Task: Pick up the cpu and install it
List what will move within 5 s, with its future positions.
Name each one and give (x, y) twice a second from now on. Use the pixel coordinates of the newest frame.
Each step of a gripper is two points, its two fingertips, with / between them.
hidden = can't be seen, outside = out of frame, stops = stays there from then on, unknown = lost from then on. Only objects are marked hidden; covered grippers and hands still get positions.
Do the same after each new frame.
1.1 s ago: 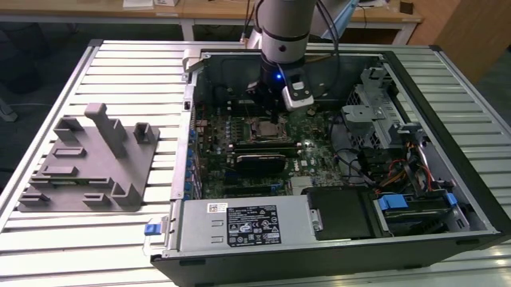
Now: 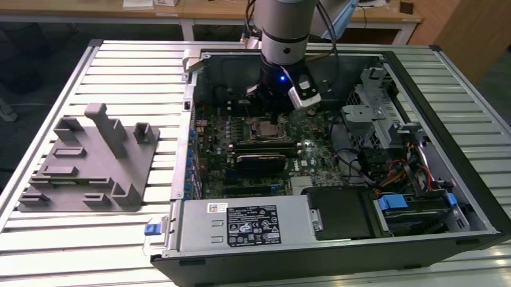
gripper: (273, 122)/(273, 122) (270, 123)/(270, 123) (266, 125)/(266, 125) (262, 125)/(261, 125) (258, 126)/(257, 126) stops

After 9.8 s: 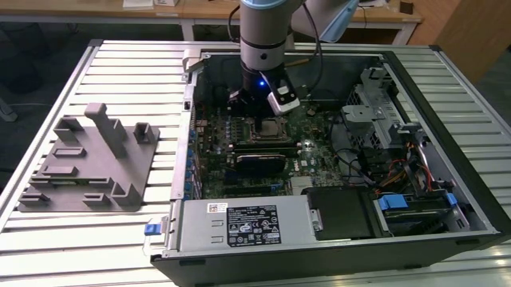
gripper: (258, 126)/(258, 126) (258, 124)/(258, 124) (258, 124)/(258, 124) (259, 124)/(259, 124) (265, 124)/(265, 124) (269, 124)/(268, 124) (269, 126)/(269, 126) (270, 123)/(269, 123) (270, 118)/(270, 118) stops

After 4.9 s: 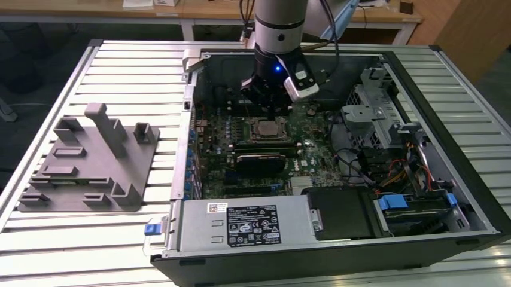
gripper: (270, 117)/(270, 117) (270, 117)/(270, 117) (268, 117)/(268, 117) (261, 117)/(261, 117) (254, 117)/(254, 117) (248, 118)/(247, 118) (245, 118)/(244, 118) (245, 117)/(244, 117) stops

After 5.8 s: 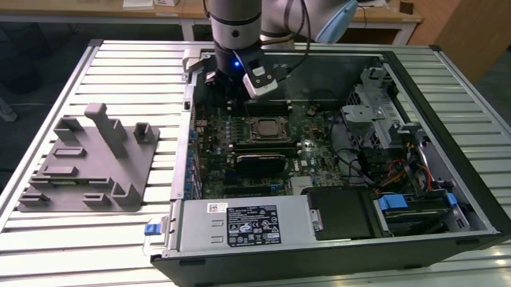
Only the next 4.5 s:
metal CPU socket lever: (246, 109) (246, 109) (246, 109) (246, 109) (247, 109) (249, 108) (252, 109) (257, 110) (261, 111) (264, 112)
gripper: (240, 108)/(240, 108) (238, 106)/(238, 106) (238, 102)/(238, 102) (238, 101)/(238, 101) (240, 101)/(239, 101) (243, 101)/(243, 101) (249, 101)/(249, 101) (254, 101)/(254, 101) stops

